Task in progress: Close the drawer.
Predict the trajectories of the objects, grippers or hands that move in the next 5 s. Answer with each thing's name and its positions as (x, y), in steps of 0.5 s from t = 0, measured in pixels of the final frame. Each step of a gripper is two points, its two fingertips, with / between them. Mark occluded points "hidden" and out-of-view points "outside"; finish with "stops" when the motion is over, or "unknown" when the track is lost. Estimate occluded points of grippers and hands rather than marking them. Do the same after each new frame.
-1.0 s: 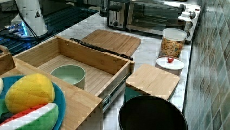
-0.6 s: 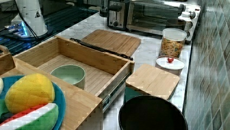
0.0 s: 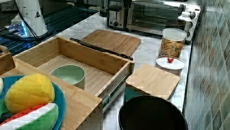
wooden drawer with black handle: (78, 70) (78, 70) (78, 70) (78, 70) (78, 70) (78, 70) (74, 72) (66, 78) (50, 90) (43, 95) (43, 95)
robot gripper: (126, 8)/(129, 8) (119, 27)/(121, 27) (110, 41)/(113, 42) (101, 49)/(104, 50) (102, 49)/(105, 50) (102, 50)/(105, 51) (99, 53)/(102, 54) (91, 60)/(95, 61) (73, 74)/(76, 76) (67, 79)/(71, 81) (67, 79)/(71, 81)

